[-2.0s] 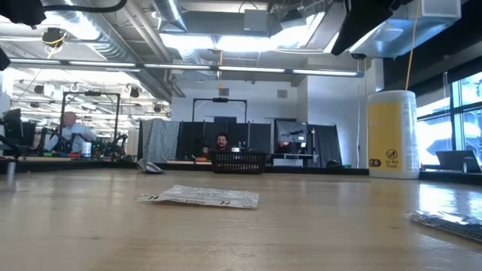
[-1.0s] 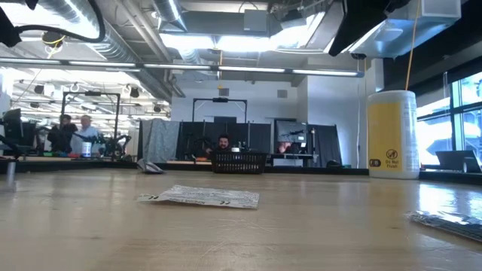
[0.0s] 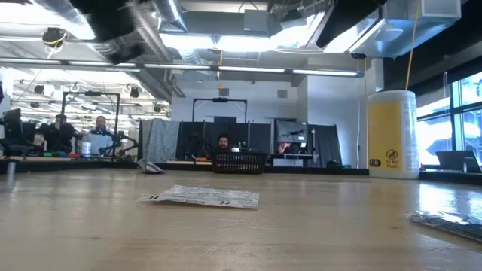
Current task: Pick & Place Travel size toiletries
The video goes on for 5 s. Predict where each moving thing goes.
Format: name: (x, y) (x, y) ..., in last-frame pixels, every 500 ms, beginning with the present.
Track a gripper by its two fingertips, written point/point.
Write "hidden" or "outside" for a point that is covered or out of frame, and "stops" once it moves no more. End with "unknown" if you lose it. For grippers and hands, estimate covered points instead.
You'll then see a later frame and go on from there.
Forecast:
robot's left gripper: (114, 32)/(103, 6) (188, 36)/(179, 22) (193, 120)/(184, 111) (212, 149)/(206, 141) (216, 173)/(210, 169) (208, 185)/(202, 182) (201, 192)/(195, 192) (201, 193)/(201, 193) (205, 182)/(205, 182) (220, 158)/(220, 158) (192, 161)/(187, 158)
robot's right gripper: (320, 46)/(319, 46) (304, 69)/(303, 70) (308, 70)/(305, 71) (310, 74)/(308, 74) (310, 74)/(308, 74) (311, 75)/(308, 75) (311, 75)/(309, 75) (313, 76)/(311, 76) (313, 76)/(311, 76) (342, 93)/(338, 94) (365, 109)/(354, 111)

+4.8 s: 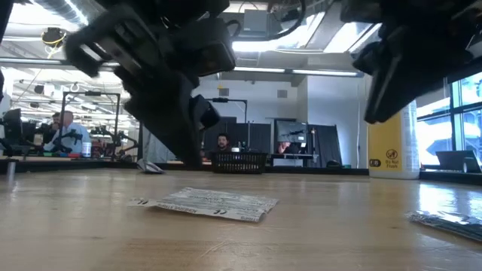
white bandage packet: (209, 204) (209, 204) (209, 204) (209, 204) (209, 204) (209, 204) (212, 205) (221, 204) (229, 197) (234, 189) (240, 186)
robot's left gripper: (197, 165)/(197, 165) (200, 165)/(187, 156) (200, 165)/(187, 156) (201, 164)/(188, 156) (201, 164)/(188, 156) (203, 161)/(167, 160) (187, 170)/(143, 176) (198, 205)/(171, 218) (194, 206)/(193, 207) (205, 192)/(205, 192) (202, 201)/(201, 202)
robot's right gripper: (376, 121)/(368, 122) (344, 71)/(337, 74) (347, 39)/(341, 45) (364, 36)/(357, 43) (356, 25)/(350, 31) (351, 25)/(345, 31) (348, 27)/(346, 30) (349, 28)/(346, 30) (348, 29)/(347, 30) (339, 44)/(338, 47) (327, 107)/(321, 113)

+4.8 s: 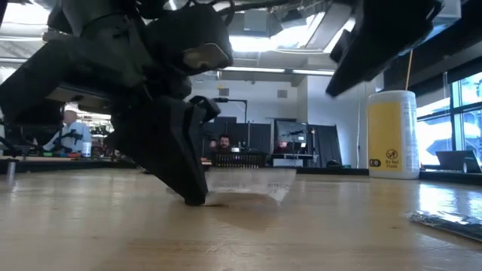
white bandage packet: (236, 185) (244, 187) (252, 189) (260, 190) (273, 186) (275, 184) (270, 178) (251, 152) (247, 130) (242, 108) (241, 131)
robot's left gripper: (203, 198)/(203, 198) (201, 202)/(201, 202) (206, 201)/(206, 201) (237, 189)/(236, 190) (236, 213)/(236, 213) (237, 214)/(237, 214) (226, 172)/(215, 173) (228, 88)/(226, 86) (229, 30)/(229, 24) outside outside
robot's right gripper: (334, 90)/(330, 95) (320, 110)/(313, 119) (309, 141)/(307, 154) (309, 166)/(310, 178) (301, 172)/(302, 186) (308, 185)/(308, 186) (307, 186)/(307, 186) (274, 142)/(274, 142) (264, 115)/(264, 115) (256, 103)/(256, 103) (252, 132)/(252, 132)

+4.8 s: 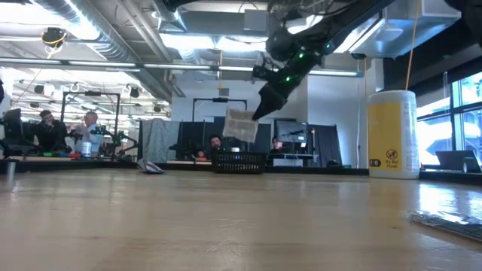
white bandage packet: (241, 126) (242, 140) (245, 150) (244, 158) (242, 162) stops
robot's left gripper: outside outside outside outside outside (217, 4)/outside (188, 67)/(189, 64) (156, 109)/(158, 110) (159, 120)/(157, 126) (143, 139)/(131, 145) (141, 143)/(127, 148)
robot's right gripper: (253, 119)/(253, 119) (254, 140)/(254, 140) (255, 141)/(256, 140) (252, 133)/(254, 129) (255, 111)/(256, 111) (296, 56)/(296, 57) (321, 30)/(321, 30) (320, 31)/(319, 31) (319, 31)/(319, 31) (316, 28)/(315, 28) (316, 27)/(316, 29)

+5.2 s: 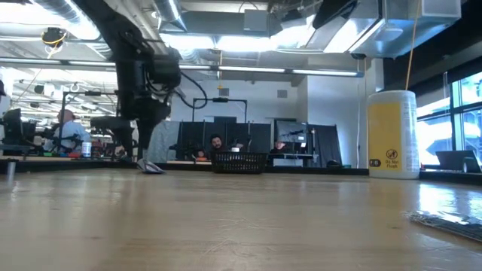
gray toiletry sachet: (150, 167) (150, 167) (151, 167) (151, 168) (151, 168) (151, 168) (151, 168) (156, 161) (172, 129) (204, 84) (229, 43)
robot's left gripper: (144, 149)/(130, 154) (149, 161)/(135, 167) (148, 165)/(134, 169) (141, 167)/(129, 170) (140, 168)/(130, 171) (140, 169)/(130, 171) (139, 169)/(130, 171) (142, 164)/(134, 165) (155, 142)/(150, 134) (188, 106)/(178, 92) (217, 72)/(204, 57)
robot's right gripper: (315, 26)/(314, 28) (314, 27)/(314, 27) (315, 27)/(314, 28) (315, 26)/(314, 28) (315, 26)/(314, 29) (315, 25)/(314, 29) (315, 25)/(314, 30) (309, 20)/(309, 26) (314, 18)/(311, 25) (313, 40)/(309, 45) (302, 33)/(297, 38)

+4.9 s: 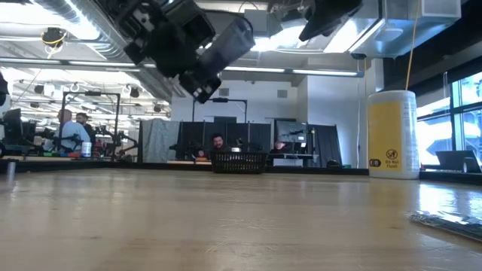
gray toiletry sachet: (225, 50) (244, 18) (247, 15) (247, 15) (248, 15) (280, 23) (358, 41) (435, 60) hidden hidden hidden
robot's left gripper: (210, 80)/(196, 65) (247, 36)/(236, 24) (250, 32)/(238, 20) (250, 31)/(238, 20) (249, 31)/(238, 19) (259, 45)/(246, 28) (256, 39)/(248, 26) (256, 45)/(251, 34) stops
robot's right gripper: (305, 35)/(301, 40) (279, 13)/(274, 20) outside outside outside outside (333, 45)/(332, 45) (415, 24)/(415, 24) outside outside outside

